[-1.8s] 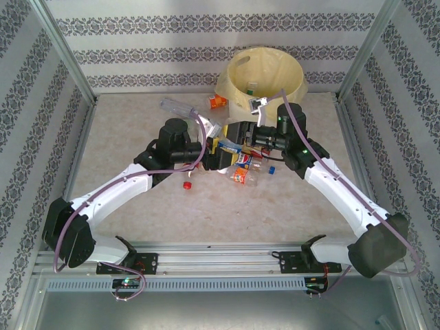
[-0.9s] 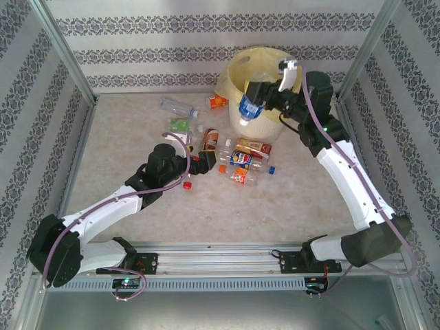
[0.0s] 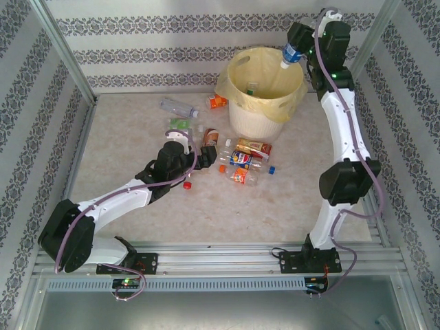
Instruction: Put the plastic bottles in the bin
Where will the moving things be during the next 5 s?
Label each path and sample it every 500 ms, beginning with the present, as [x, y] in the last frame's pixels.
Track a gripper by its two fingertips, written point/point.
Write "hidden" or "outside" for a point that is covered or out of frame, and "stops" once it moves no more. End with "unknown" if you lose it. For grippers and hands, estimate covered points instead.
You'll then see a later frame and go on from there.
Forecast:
blue-label water bottle: [295, 46] [284, 62] [263, 93] [264, 91] [265, 90] [265, 90] [265, 90] [265, 90] [265, 90] [265, 90] hidden
clear bottle with orange cap and label: [239, 175] [239, 175] [239, 175] [239, 175] [239, 175] [239, 176] [237, 178] [231, 181] [232, 180] [239, 161] [251, 118]
robot's left gripper: [191, 147]/[213, 147] [182, 148]/[205, 145] [176, 146]/[198, 140] [166, 152]/[188, 141] [165, 155]/[184, 142] [163, 160]/[182, 146] [158, 163]/[177, 148] [157, 163]/[176, 148] [157, 164]/[176, 149] [157, 164]/[176, 149] [153, 157]/[173, 142]
robot's right gripper: [296, 26]/[309, 31] [281, 41]/[299, 44] [286, 43]/[311, 47] [281, 71]/[308, 75] [252, 137]/[273, 138] [228, 168]/[250, 163] [226, 182]/[246, 174] [223, 189]/[241, 180] [225, 188]/[237, 181] [230, 178]/[242, 172] [226, 141]/[240, 138]

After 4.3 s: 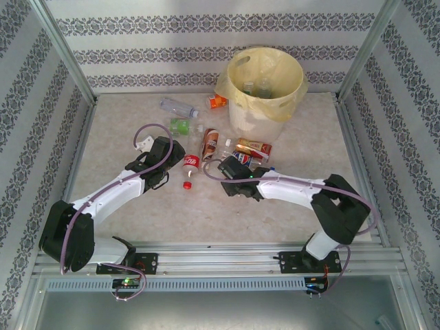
clear bottle with orange cap and label: [234, 177] [246, 135] [258, 93] [270, 61] [261, 70] [258, 91] [261, 96] stops
robot's left gripper: [157, 164]/[176, 149] [155, 159]/[175, 144] [152, 157]/[172, 142] [155, 160]/[174, 145] [152, 159]/[171, 144] [151, 160]/[170, 145] [158, 149]/[176, 134] [163, 134]/[174, 116] [172, 131]/[178, 112] [172, 130]/[177, 116] [165, 126]/[171, 113]
robot's right gripper: [229, 184]/[241, 178] [226, 161]/[239, 156] [237, 111]/[250, 109] [265, 62]/[278, 64] [259, 56]/[274, 62] [254, 49]/[271, 59] [266, 69]/[286, 76] [285, 112]/[306, 118] [292, 118]/[313, 125] [291, 124]/[313, 131] [282, 127]/[303, 131]

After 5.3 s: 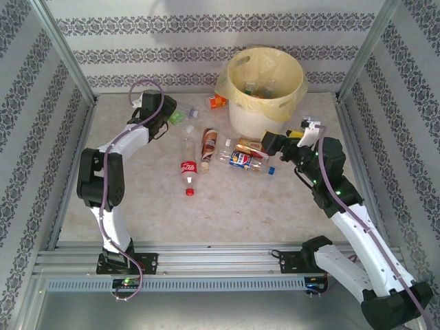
green-label bottle: [177, 118] [201, 123] [226, 127] [234, 126] [236, 125] [251, 108] [269, 88] [288, 67] [286, 74] [278, 93] [278, 93]
robot's left gripper: [163, 114]/[171, 103] [177, 109]/[187, 101] [221, 116]/[232, 115] [227, 118]/[236, 118] [226, 118]/[239, 117] [198, 117]/[217, 113] [180, 116]/[202, 110] [167, 122]/[190, 113] [164, 131]/[188, 122] [166, 137]/[189, 127] [168, 140]/[189, 129]
robot's right gripper: [265, 131]/[286, 132] [235, 145]/[256, 139] [219, 138]/[237, 133] [222, 132]/[235, 129] [225, 133]/[235, 131] [244, 120]/[256, 118] [268, 76]/[282, 77] [285, 59]/[301, 62] [283, 67]/[305, 68] [282, 66]/[311, 67] [276, 99]/[302, 100]

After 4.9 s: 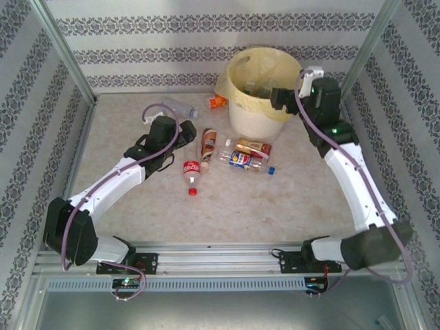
Pepsi bottle with blue cap: [243, 162] [243, 162] [243, 162] [243, 162] [243, 163] [239, 171] [234, 186] [233, 195] [238, 186] [241, 148] [258, 83]
gold and red tea bottle: [251, 148] [251, 148] [251, 148] [251, 148] [247, 148] [241, 148] stops
robot's left gripper: [168, 139]/[189, 128] [173, 141]/[194, 129] [176, 146]/[196, 134] [175, 146]/[195, 135] [174, 146]/[194, 134] [174, 155]/[194, 142] [175, 162]/[194, 149] [175, 162]/[194, 149] [173, 163]/[193, 150] [170, 161]/[189, 148] [168, 160]/[187, 147]
robot's right gripper: [278, 89]/[306, 90] [246, 128]/[269, 128] [256, 138]/[278, 141] [259, 141]/[278, 148] [251, 146]/[269, 154] [232, 158]/[251, 164] [228, 187]/[249, 180] [218, 193]/[234, 182] [226, 183]/[236, 177] [232, 144]/[244, 140] [253, 66]/[266, 64]

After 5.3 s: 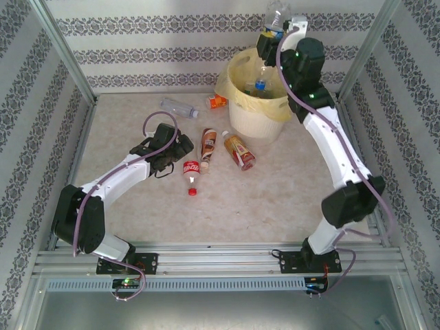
Pepsi bottle with blue cap: [270, 41] [273, 61] [272, 79] [274, 85] stops
robot's left gripper: [167, 159]/[186, 145] [164, 158]/[183, 144] [164, 159]/[183, 145] [166, 161]/[186, 147] [170, 162]/[189, 148] [176, 159]/[194, 146] stops
robot's right gripper: [264, 34]/[277, 34] [272, 49]/[285, 49] [265, 74]/[280, 74] [264, 71]/[288, 71] [270, 67]/[296, 68] [257, 114]/[281, 111] [245, 145]/[268, 144] [236, 161]/[259, 158] [233, 160]/[255, 156] [231, 162]/[250, 157] [233, 164]/[247, 160]

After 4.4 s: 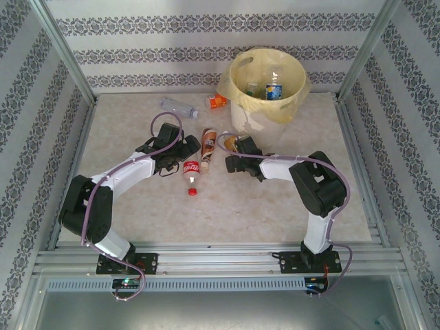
Pepsi bottle with blue cap: [274, 86] [274, 86] [274, 86] [274, 86] [274, 86] [274, 86] [264, 86] [260, 87] stops
gold and red tea bottle: [238, 151] [238, 148] [237, 146] [230, 126] [254, 76] [279, 62] [278, 78] [277, 84] stops
robot's left gripper: [177, 159]/[195, 146] [177, 160]/[195, 146] [177, 160]/[195, 146] [177, 155]/[196, 143] [189, 142]/[207, 136] [190, 141]/[208, 136] [189, 141]/[207, 135] [190, 139]/[209, 133] [196, 138]/[219, 134] [200, 136]/[218, 136] [203, 137]/[216, 137]
robot's right gripper: [232, 162]/[252, 157] [233, 164]/[247, 161] [235, 161]/[250, 157] [227, 144]/[242, 139] [244, 94]/[260, 90] [274, 78]/[291, 79] [275, 80]/[300, 80] [266, 78]/[293, 77] [268, 91]/[295, 91] [276, 113]/[302, 115] [276, 115]/[302, 117]

